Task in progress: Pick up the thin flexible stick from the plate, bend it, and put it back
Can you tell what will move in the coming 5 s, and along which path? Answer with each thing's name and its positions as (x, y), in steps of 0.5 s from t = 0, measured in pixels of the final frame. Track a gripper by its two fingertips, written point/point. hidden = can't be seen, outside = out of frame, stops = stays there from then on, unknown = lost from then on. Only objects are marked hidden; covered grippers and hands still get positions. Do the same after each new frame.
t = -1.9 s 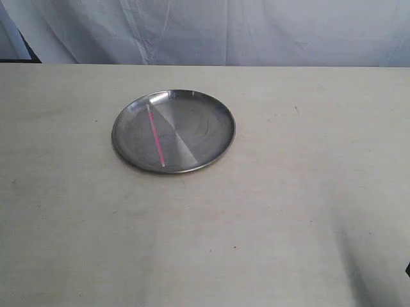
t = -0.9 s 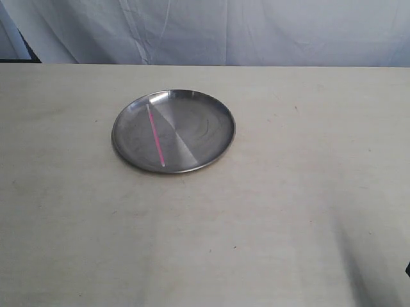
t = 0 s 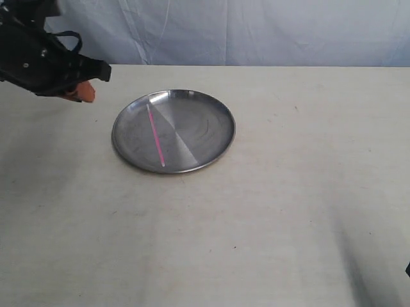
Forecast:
thin pink flexible stick: (156, 136) (156, 136) (156, 136) (156, 136) (156, 136) (155, 136) (157, 133) (171, 124) (219, 122) (234, 117) (247, 113)
robot's left gripper: (88, 99)/(98, 99) (146, 105)/(169, 95) (159, 124)/(183, 121) (146, 149)/(172, 147) (151, 153)/(176, 154) (139, 155)/(163, 158) (150, 158)/(152, 158) (165, 133)/(168, 134) (208, 144)/(210, 144) (215, 141)/(218, 142) (224, 149)/(225, 150)

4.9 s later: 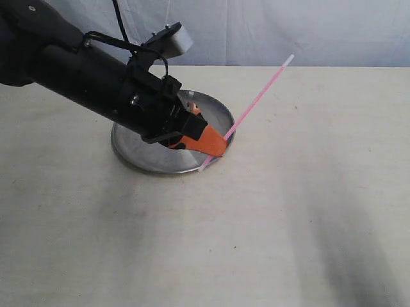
thin pink flexible stick: (247, 113) (246, 113) (244, 113) (238, 110) (237, 110) (238, 108) (244, 104) (251, 100) (250, 101) (244, 106) (235, 112)
robot's left gripper: (223, 150)/(225, 151) (224, 149)/(226, 150) (224, 149)/(226, 150) (225, 147)/(227, 148) (216, 146)/(234, 155) (225, 148)/(227, 149) (243, 144)/(245, 145) (246, 144)/(248, 144) (234, 126)/(235, 126) (231, 100)/(233, 100) (229, 88)/(231, 88)
robot's right gripper: outside (334, 47)/(351, 82) (272, 53)/(288, 82) (250, 66)/(252, 68) (248, 65)/(250, 67) (245, 66)/(247, 68) (242, 62)/(245, 63) (242, 66)/(245, 67) (240, 86)/(243, 87) (234, 98)/(236, 99) (226, 104)/(229, 105)

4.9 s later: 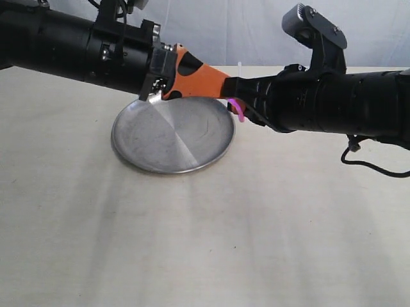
thin pink flexible stick: (238, 111) (223, 119) (208, 128) (198, 127) (196, 127) (193, 129) (194, 132) (197, 135) (199, 136) stops
robot's left gripper: (231, 89)/(232, 89) (223, 84)/(225, 84) (219, 85)/(221, 85) (216, 86)/(218, 86) (214, 86)/(216, 86) (214, 87)/(216, 87) (215, 90)/(217, 90) stops
robot's right gripper: (226, 103)/(229, 104) (216, 111)/(219, 112) (204, 116)/(207, 117) (200, 118)/(202, 118) (198, 119)/(200, 119) (194, 122)/(196, 122) (193, 129)/(196, 128) (196, 133)/(198, 133) (197, 136)/(200, 135) stops

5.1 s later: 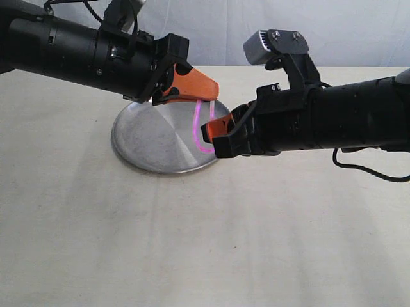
thin pink flexible stick: (202, 136) (205, 139) (208, 141) (211, 143) (212, 145) (213, 146) (215, 145) (214, 144) stops
robot's left gripper: (216, 91)/(218, 90) (220, 97)/(222, 95) (221, 98)/(223, 96) (221, 102)/(223, 101) stops
robot's right gripper: (200, 138)/(202, 136) (204, 138)/(207, 137) (209, 143)/(211, 142) (203, 149)/(205, 147) (206, 154)/(207, 151) (207, 153)/(208, 149) (209, 150)/(209, 146) (207, 147)/(207, 143) (203, 145)/(202, 142) (205, 141)/(204, 138) (204, 140)/(203, 136)

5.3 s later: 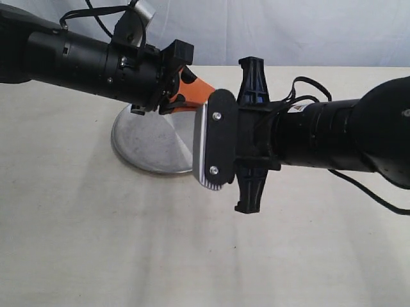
thin pink flexible stick: (210, 142) (194, 136) (200, 132) (178, 116) (171, 137) (169, 146) stops
robot's left gripper: (222, 102)/(223, 101) (184, 88)/(186, 87) (127, 70)/(142, 47) (96, 47)/(96, 47) (93, 42)/(93, 42) (93, 43)/(93, 43) (31, 16)/(31, 16) outside stops
robot's right gripper: (196, 141)/(196, 137) (182, 142)/(184, 140) (203, 124)/(206, 122) (178, 104)/(180, 103) (175, 121)/(177, 121) (179, 123)/(198, 124) (219, 47)/(219, 47) (310, 40)/(310, 40) outside (400, 76)/(400, 76) outside

